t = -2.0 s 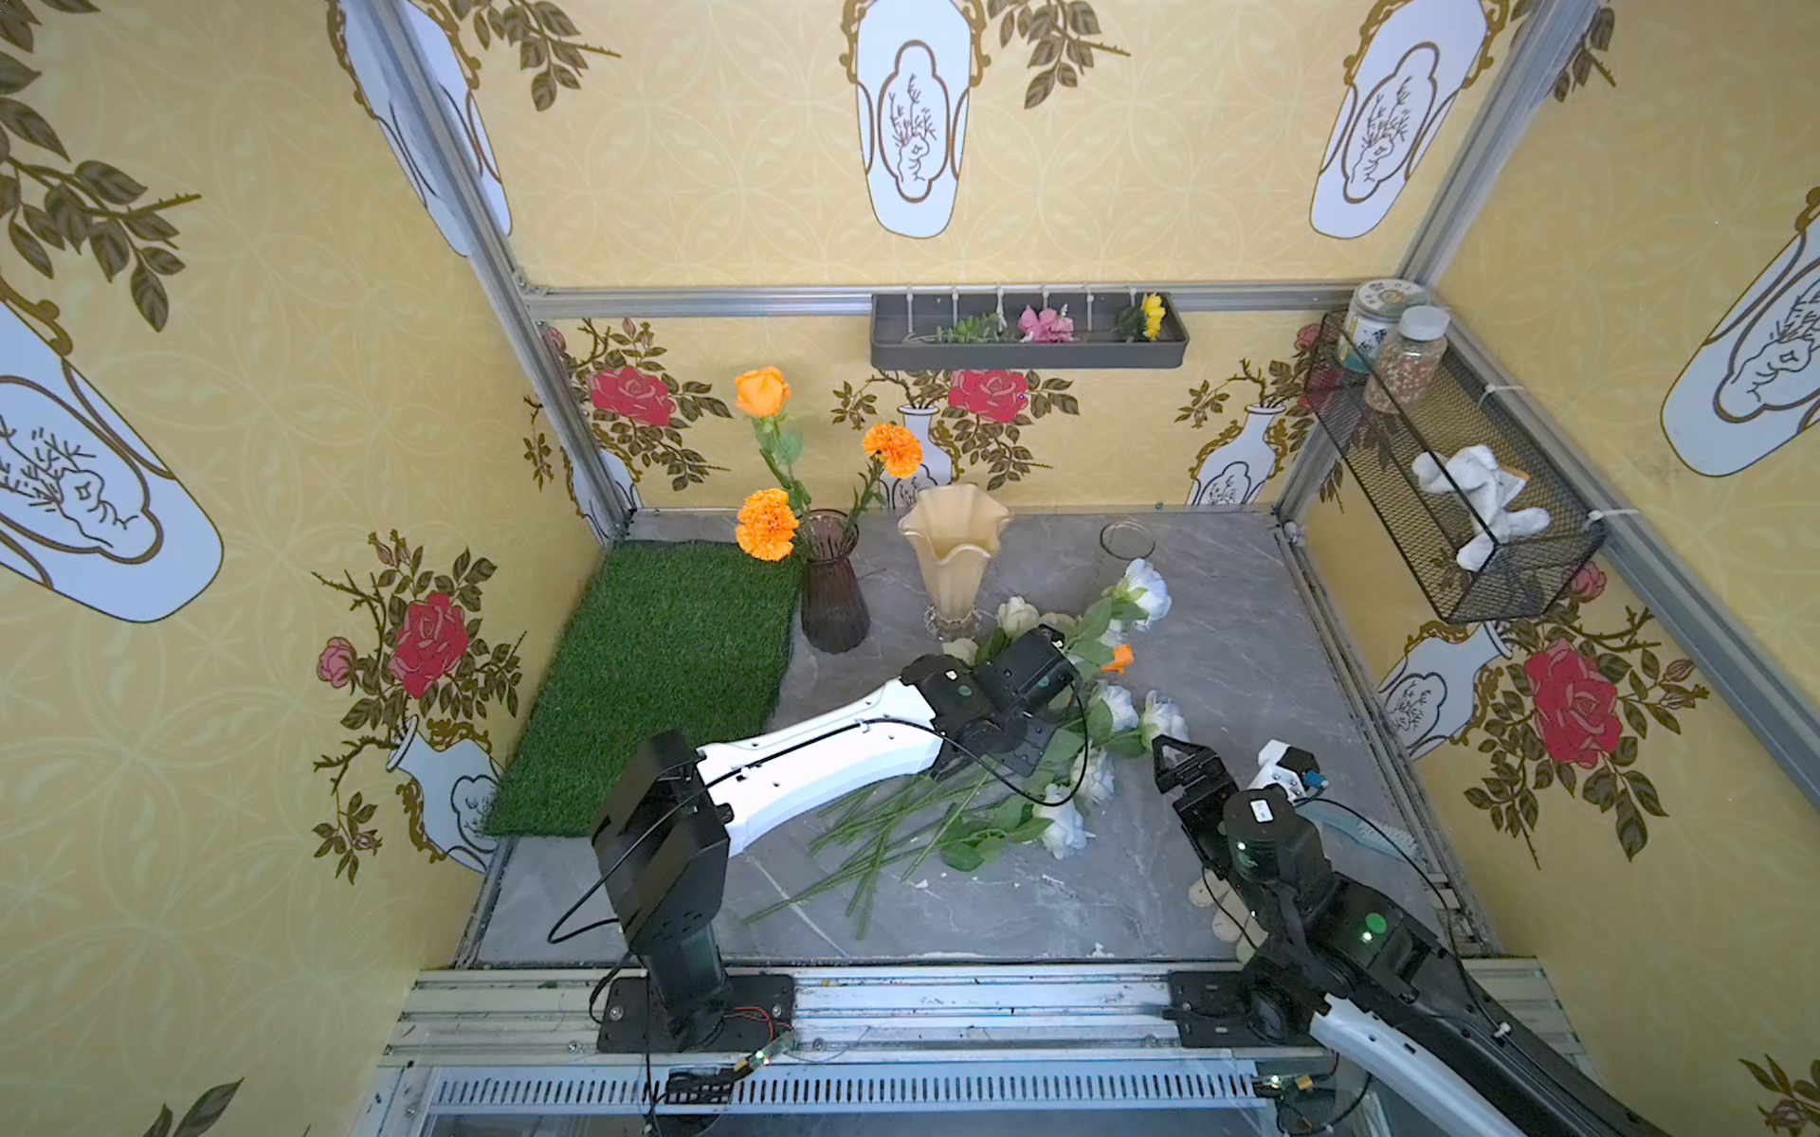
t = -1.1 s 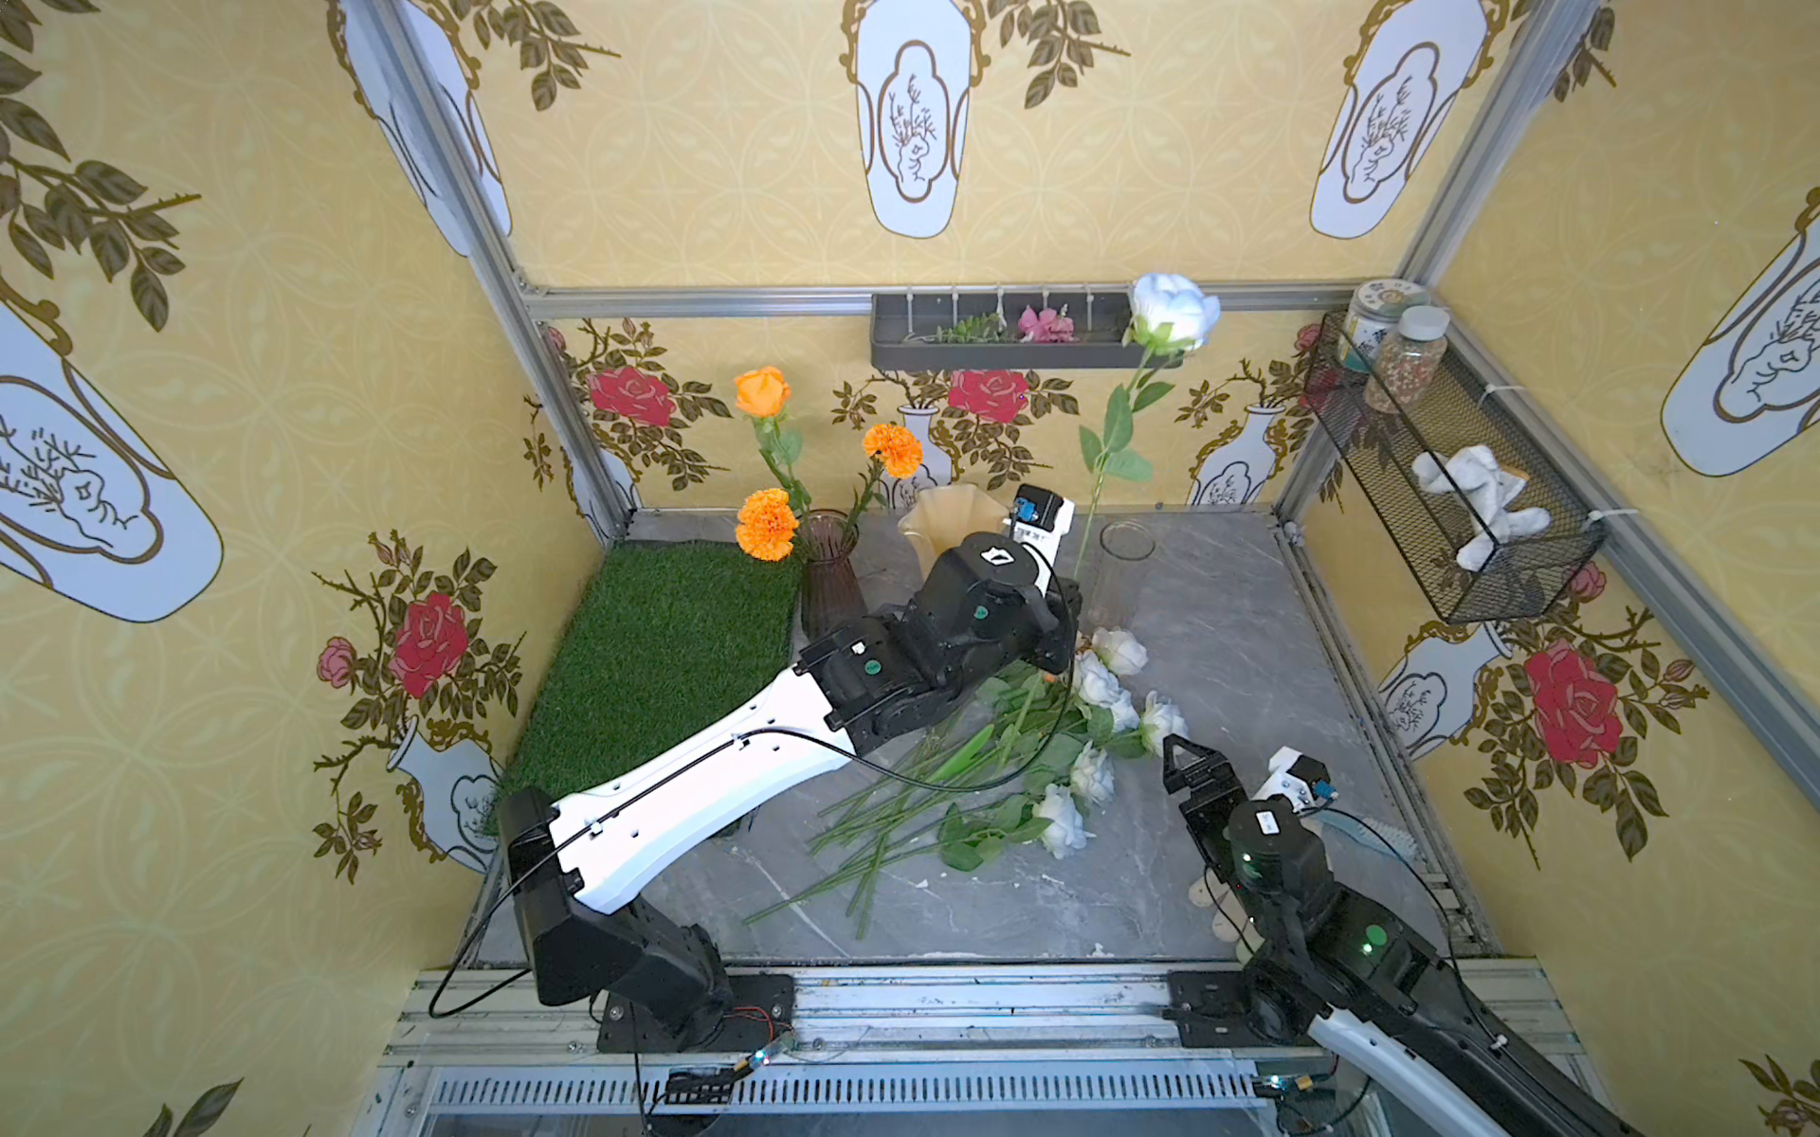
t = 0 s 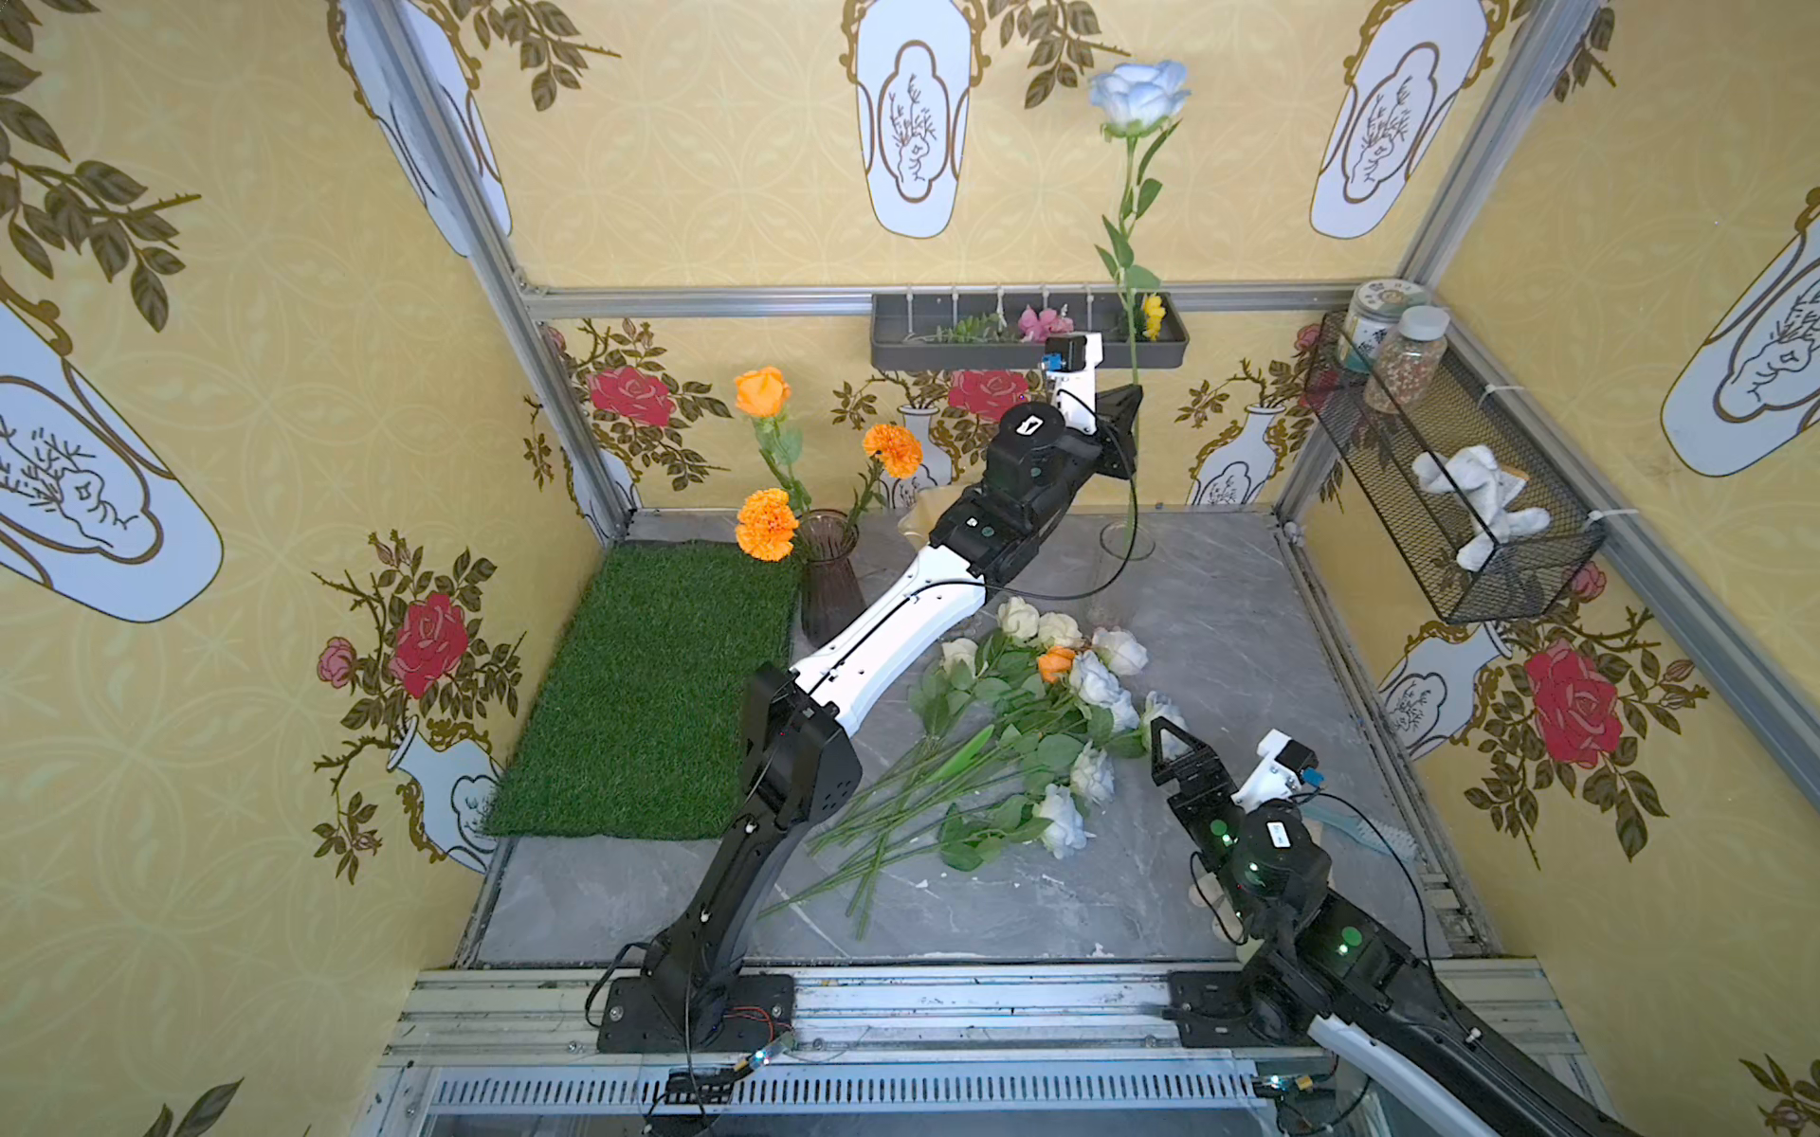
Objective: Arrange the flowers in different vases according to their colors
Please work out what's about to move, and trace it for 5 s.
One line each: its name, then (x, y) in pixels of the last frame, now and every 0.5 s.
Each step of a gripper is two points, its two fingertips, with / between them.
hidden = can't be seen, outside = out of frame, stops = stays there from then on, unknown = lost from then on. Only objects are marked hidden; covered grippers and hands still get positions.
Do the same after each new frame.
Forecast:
pale blue rose: (1132, 244) (1129, 273) (1157, 320) (1193, 428) (1202, 445) stops
robot's left gripper: (1134, 385)/(1138, 386) (1136, 393)/(1139, 394) (1144, 429)/(1147, 430) (1156, 460)/(1183, 470) (1157, 466)/(1203, 486) (1023, 564)/(1079, 582) (958, 767)/(1006, 781) (919, 762)/(965, 767) (930, 721)/(960, 720) (939, 715)/(957, 715) (928, 720)/(942, 720)
robot's right gripper: (1156, 722)/(1180, 760) (1152, 721)/(1178, 759) (1153, 721)/(1178, 759) (1153, 721)/(1178, 759) (1151, 720)/(1176, 758) (1135, 718)/(1167, 759) (1113, 724)/(1151, 768) stops

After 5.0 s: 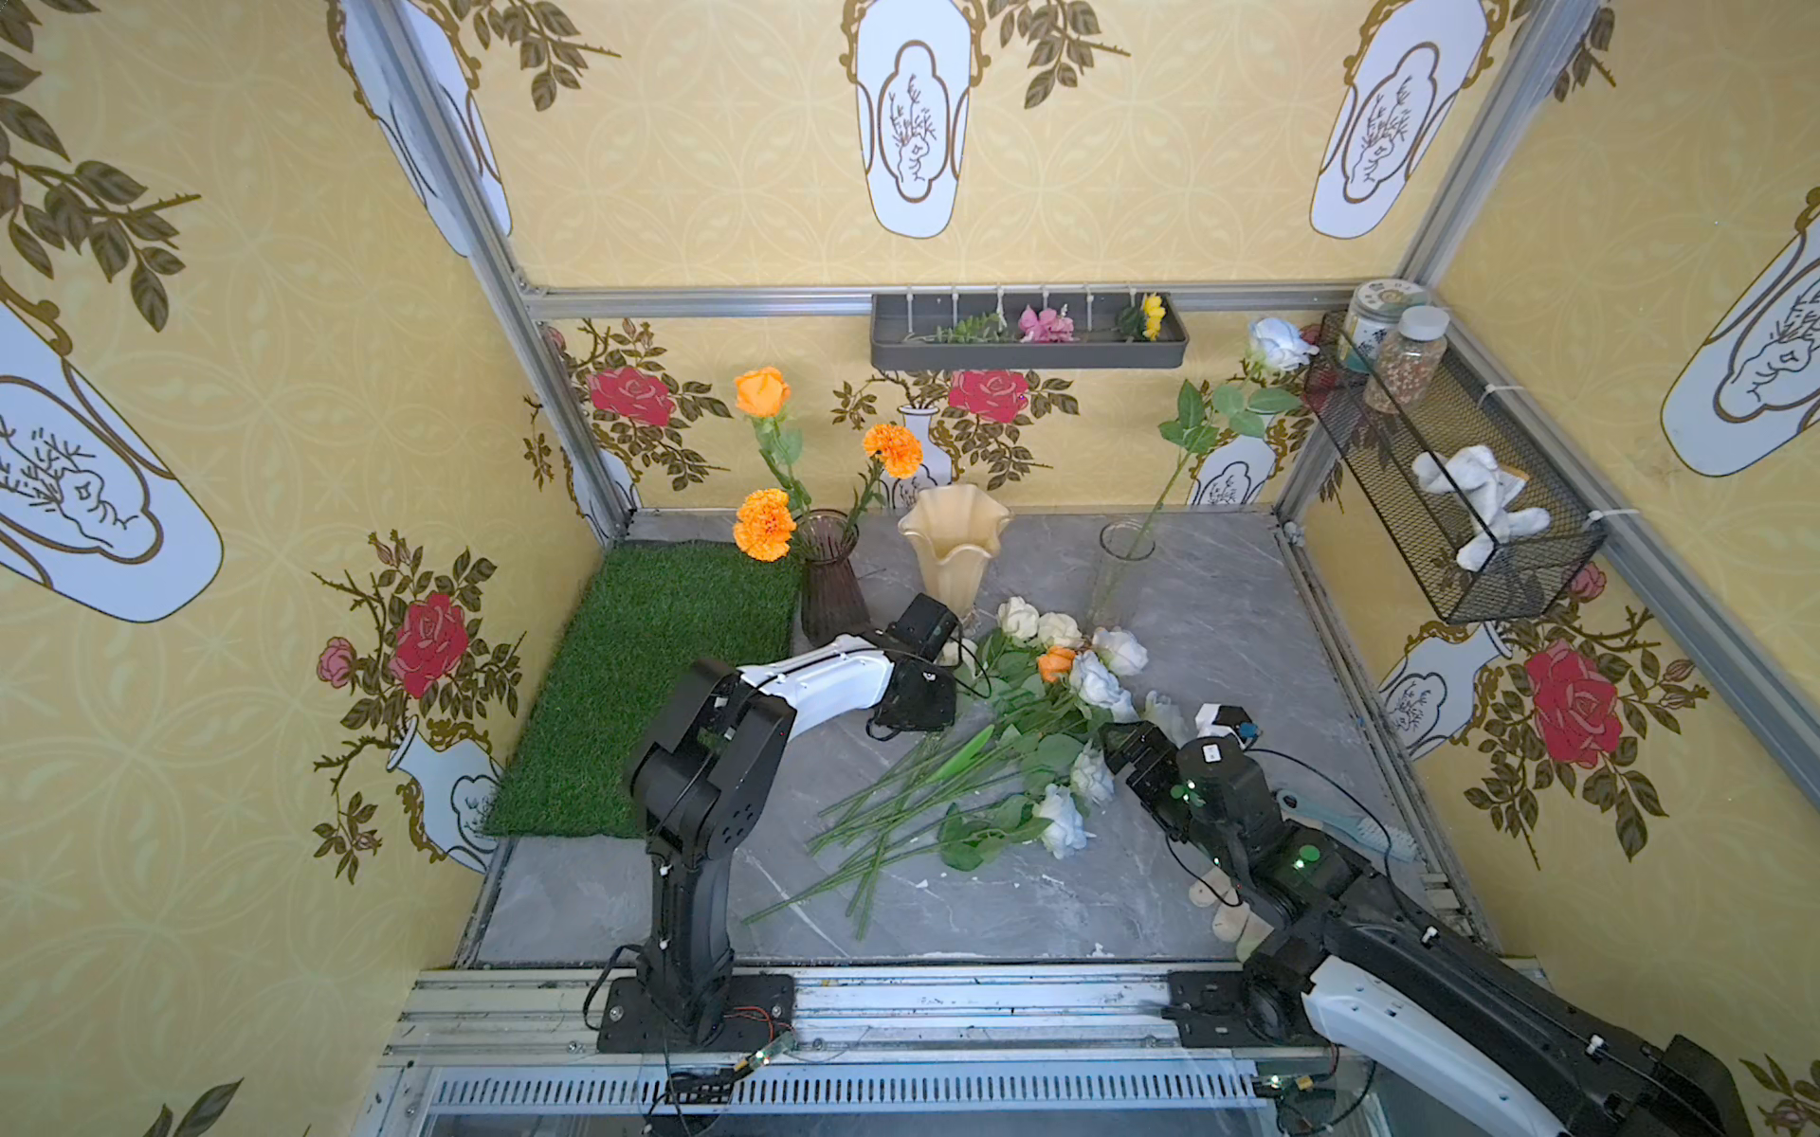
short cream rose: (921, 716) (927, 719) (935, 709) (955, 673) (983, 587) (986, 506) (985, 392) (986, 323) (987, 365) (993, 425) (1000, 452)
robot's left gripper: (928, 720)/(942, 720) (926, 722)/(946, 722) (939, 707)/(940, 707) (953, 669)/(955, 669) (977, 583)/(979, 584) (974, 529)/(976, 529) (970, 408)/(974, 409) (998, 313)/(1001, 314) (980, 355)/(983, 356) (978, 419)/(997, 424) (993, 436)/(1042, 452)

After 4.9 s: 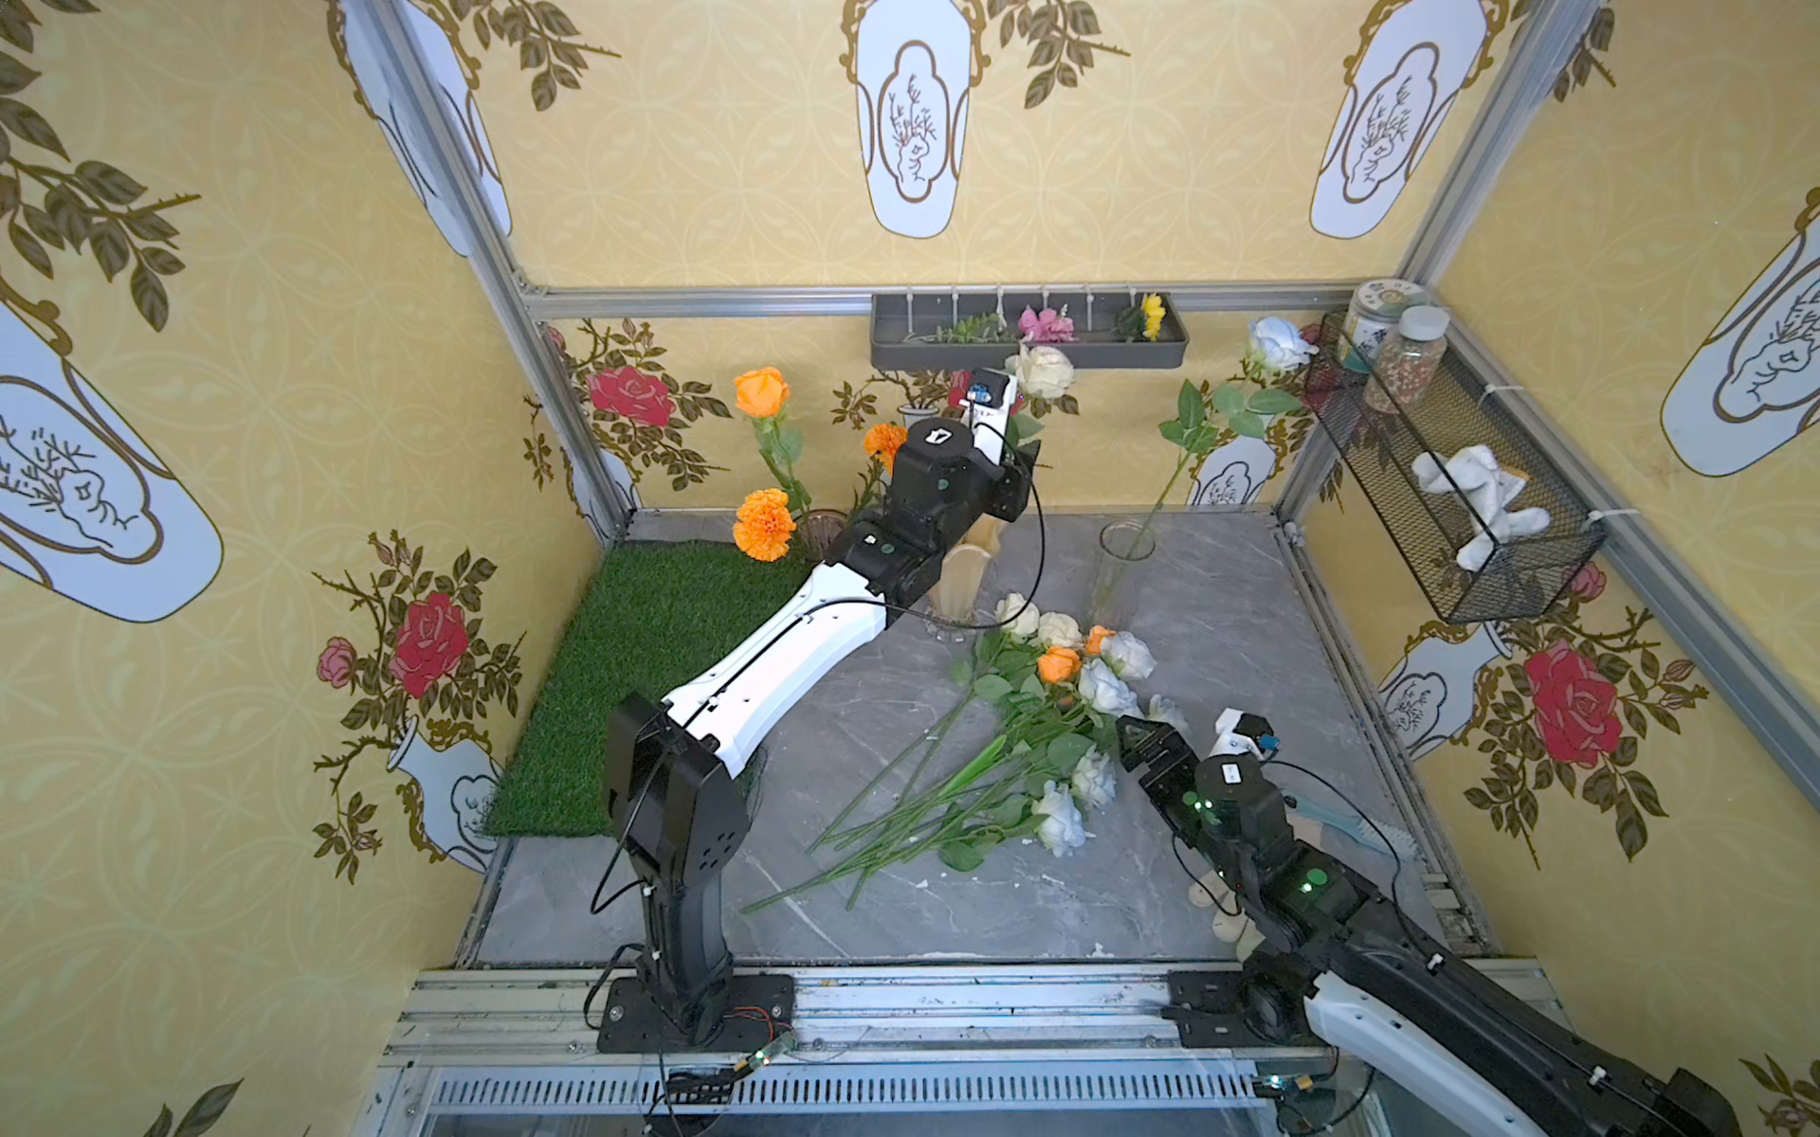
long cream rose: (964, 711) (964, 711) (964, 711) (964, 711) (964, 711) (964, 709) (971, 680) (1003, 582) (1019, 456) (987, 308) (950, 242)
robot's left gripper: (992, 428)/(1036, 442) (949, 502)/(1016, 517) (937, 693)/(979, 695) (935, 744)/(963, 746) (928, 743)/(949, 745) (941, 742)/(945, 742) (947, 717)/(950, 718) (983, 640)/(985, 641) (1003, 522)/(1007, 524) (948, 381)/(952, 382) (947, 343)/(950, 343)

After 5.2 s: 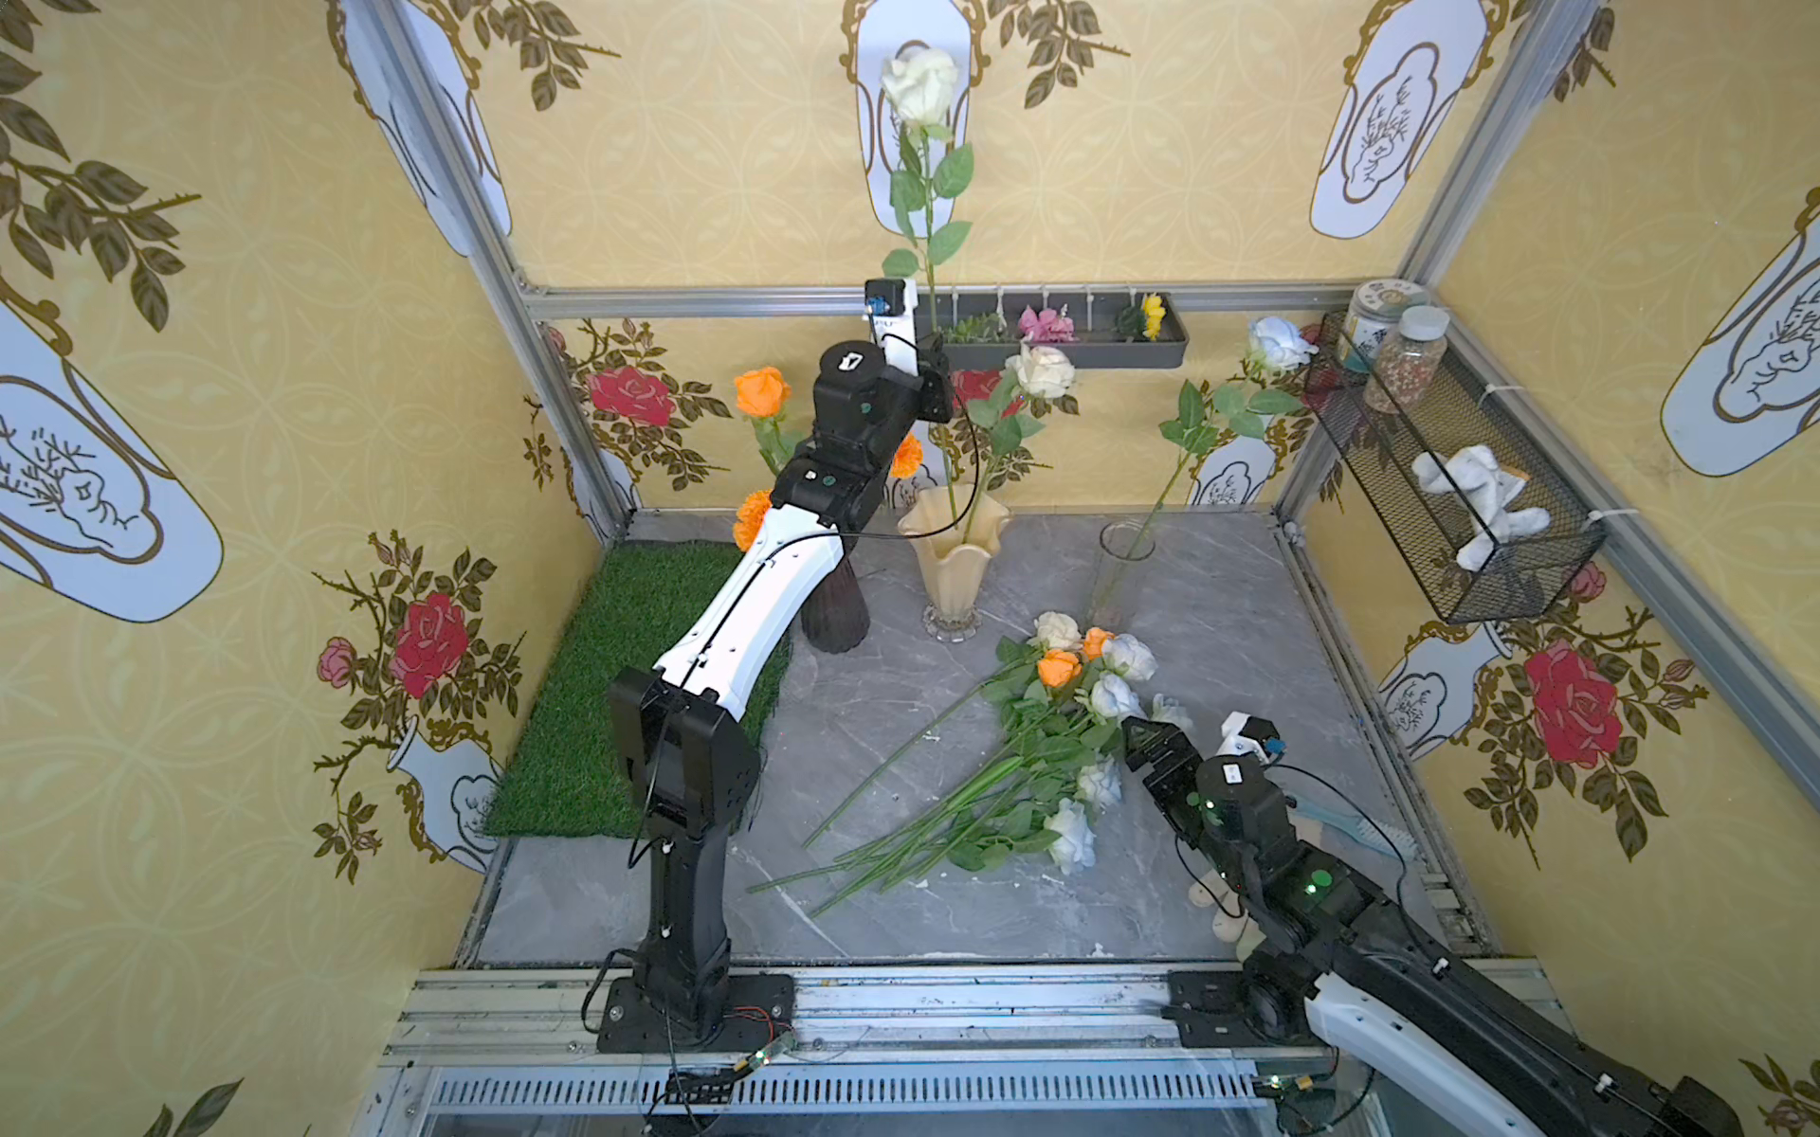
long cream rose: (930, 244) (975, 350) (987, 397) stops
long cream rose: (973, 699) (973, 699) (973, 699) (973, 699) (973, 699) (973, 699) (973, 699) (973, 699) (971, 699) (970, 684) (998, 610)
robot's left gripper: (936, 335)/(939, 335) (965, 401)/(983, 404) (996, 395)/(1042, 409) (957, 481)/(1037, 504) (901, 677)/(965, 688) (905, 708)/(957, 714) (920, 716)/(958, 721) (929, 715)/(953, 720) (940, 723)/(952, 727) (945, 720)/(947, 722) (965, 649)/(968, 650)

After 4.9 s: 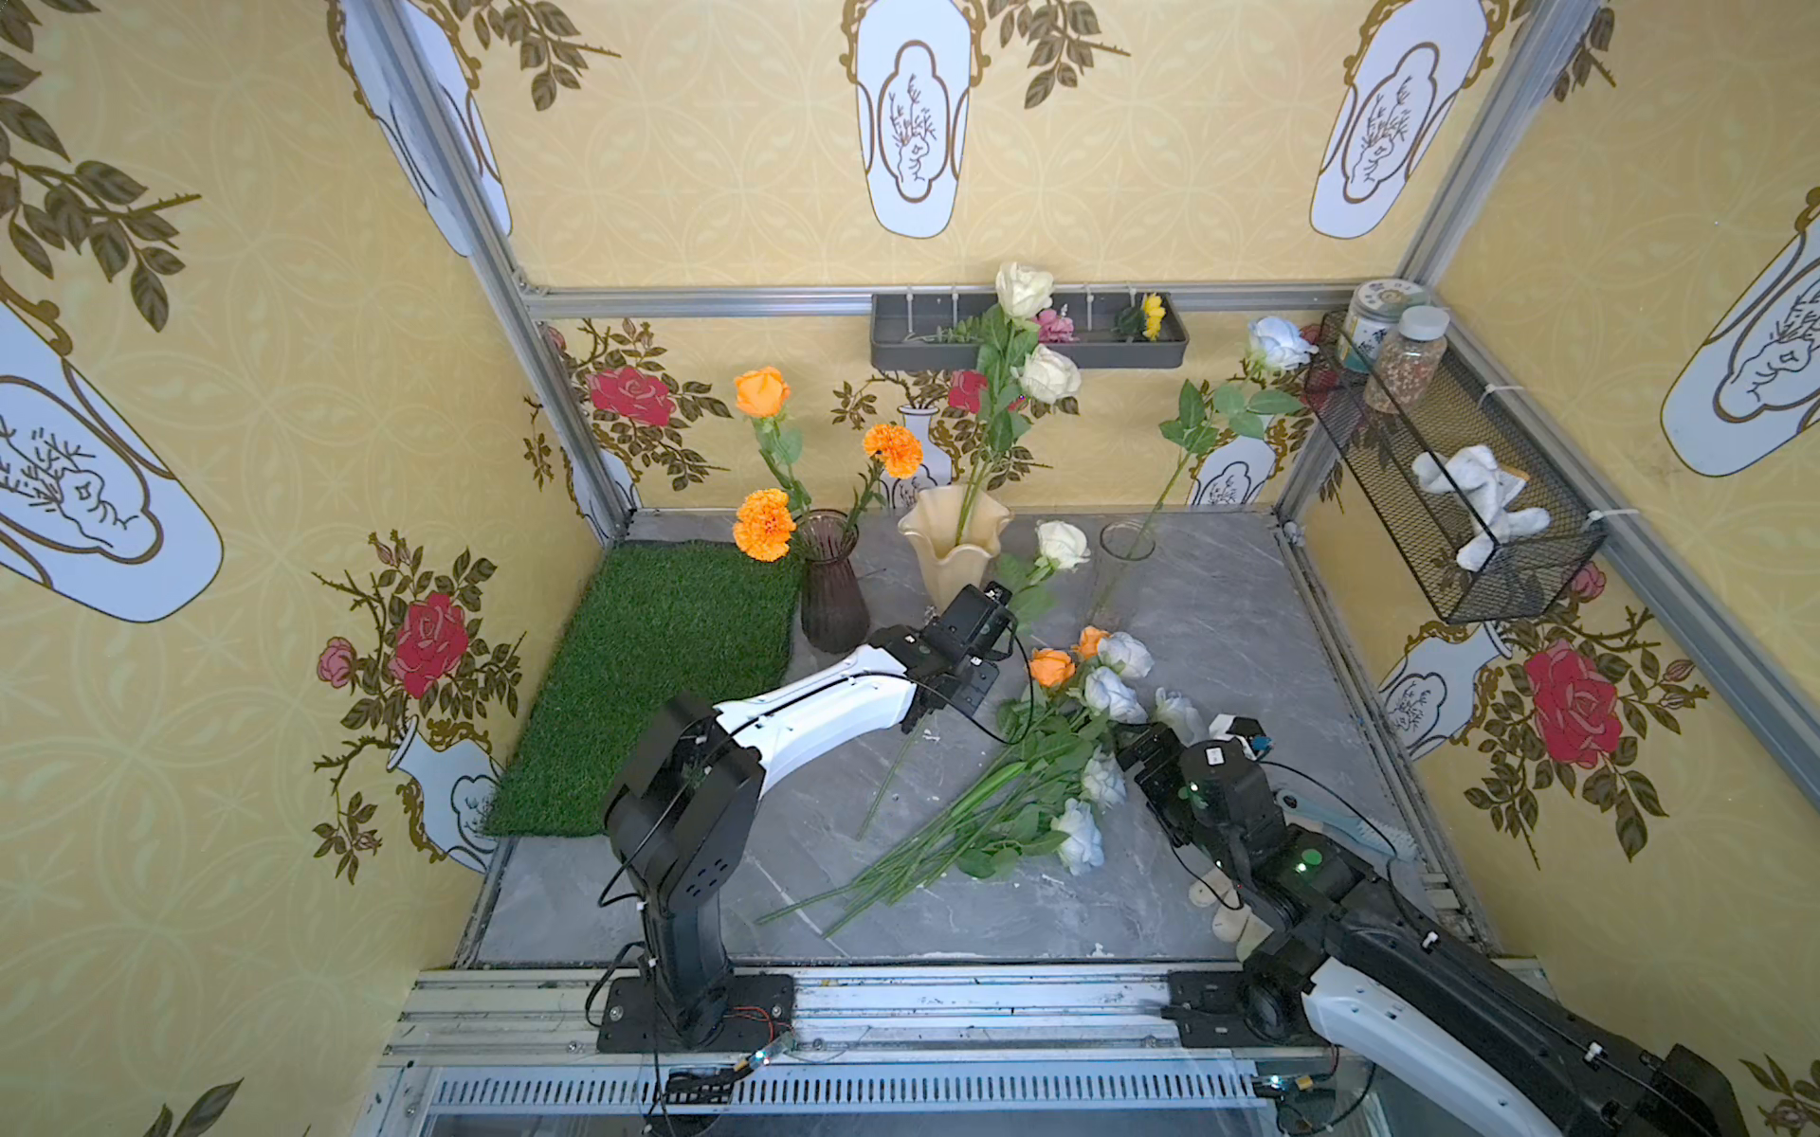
long cream rose: (992, 634) (1013, 485) (1000, 265) (981, 232) (971, 293) (980, 372) (978, 406) stops
robot's left gripper: (958, 665)/(960, 667) (976, 559)/(980, 561) (956, 352)/(960, 352) (959, 328)/(963, 329) (960, 362)/(962, 363) (957, 404)/(1006, 417) (1042, 397)/(1104, 424) (974, 603)/(1050, 631) (921, 761)/(992, 765) (965, 749)/(1027, 750) (947, 728)/(1002, 720)
robot's right gripper: (1116, 728)/(1150, 780) (1126, 727)/(1156, 777) (1122, 724)/(1154, 771) (1119, 723)/(1152, 769) (1116, 720)/(1150, 765) (1117, 720)/(1151, 765) (1118, 715)/(1151, 760) (1123, 697)/(1166, 747) (1120, 772)/(1179, 818) (1127, 787)/(1172, 818) (1061, 785)/(1104, 804)

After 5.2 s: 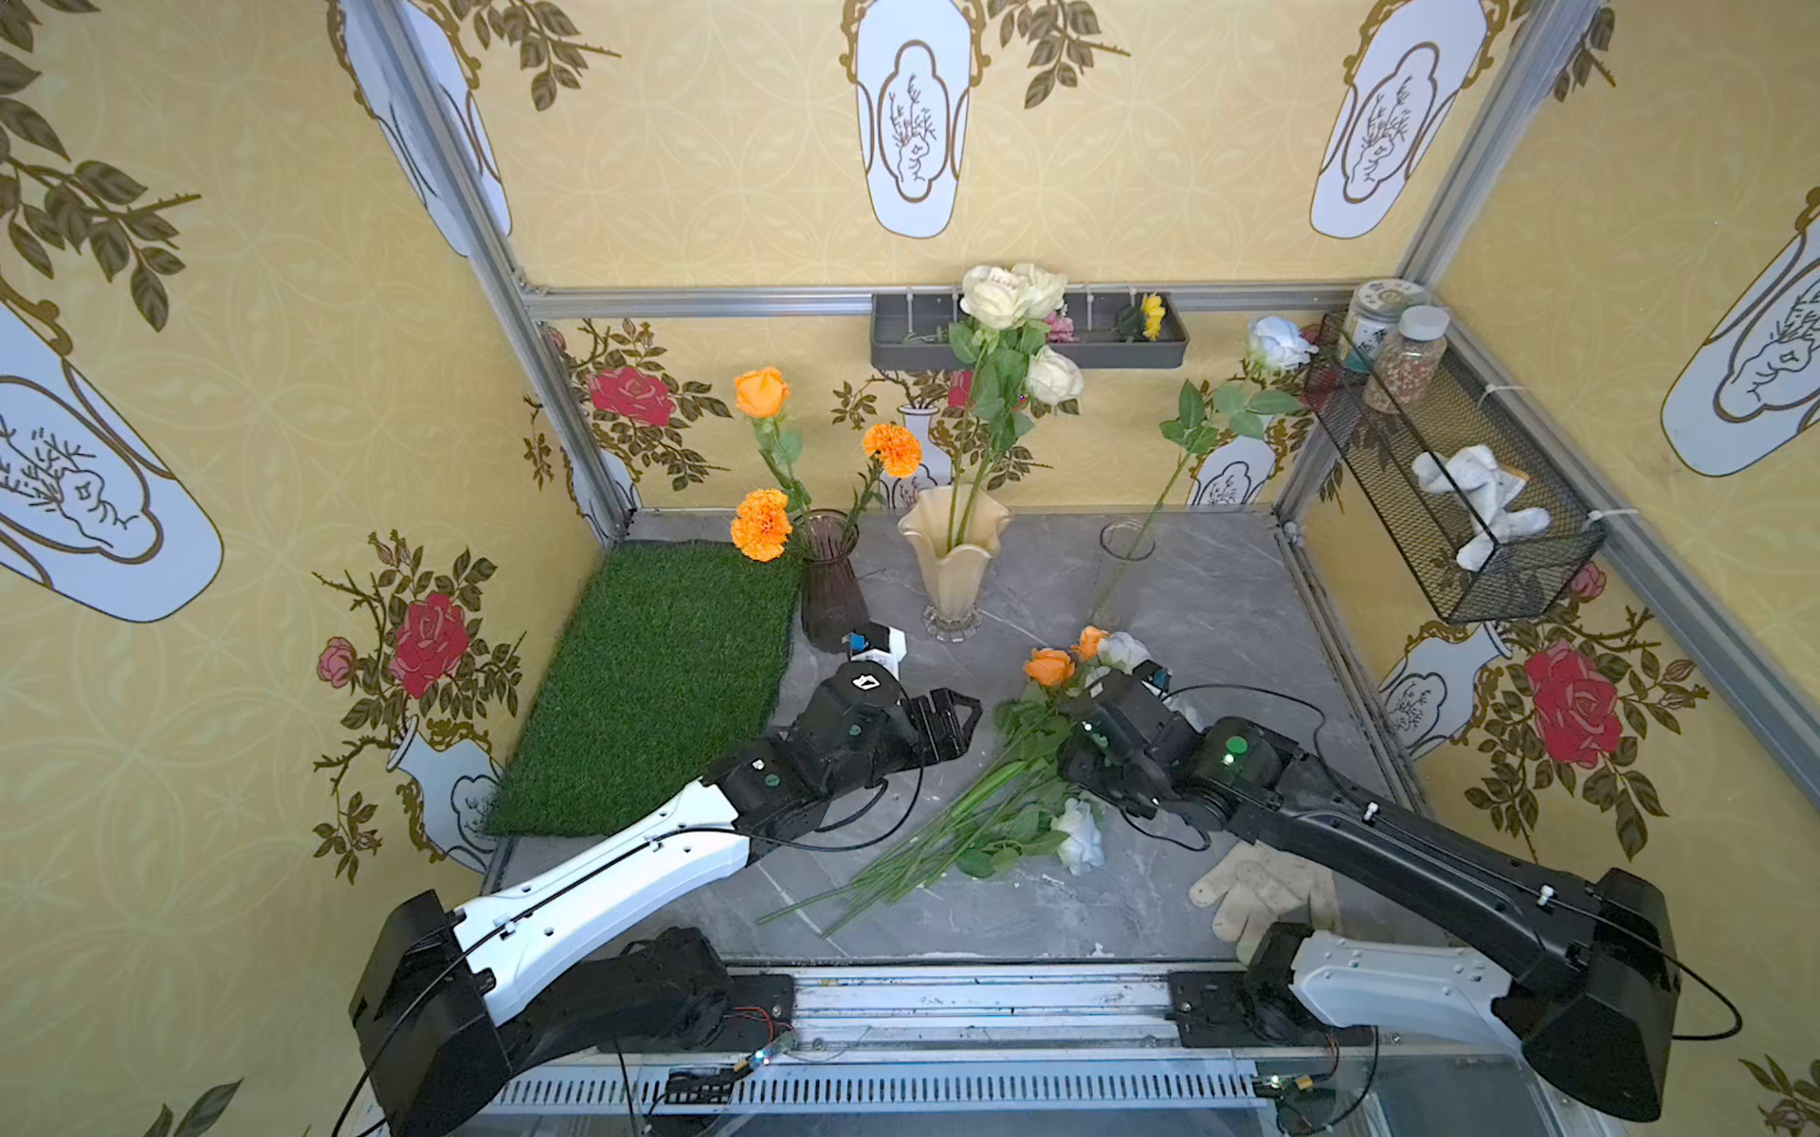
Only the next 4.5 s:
pale blue rose: (1038, 745) (1038, 745) (1038, 745) (1036, 742) (1028, 730) (1025, 698) (1035, 651) stops
robot's left gripper: (930, 720)/(980, 707) (951, 720)/(993, 704) (975, 722)/(1015, 707) (973, 725)/(1012, 710) (971, 726)/(1010, 711) (969, 728)/(1007, 713) (990, 722)/(1034, 710) (1020, 705)/(1040, 702) (1026, 706)/(1028, 706) (1035, 708)/(1038, 708)
robot's right gripper: (1060, 752)/(1097, 771) (1074, 716)/(1106, 738) (1085, 724)/(1114, 745) (1068, 731)/(1091, 746) (1055, 717)/(1058, 719) (1053, 676)/(1056, 678) (1067, 597)/(1071, 598) (1062, 600)/(1065, 601) (1046, 602)/(1096, 622) (1025, 690)/(1067, 711)

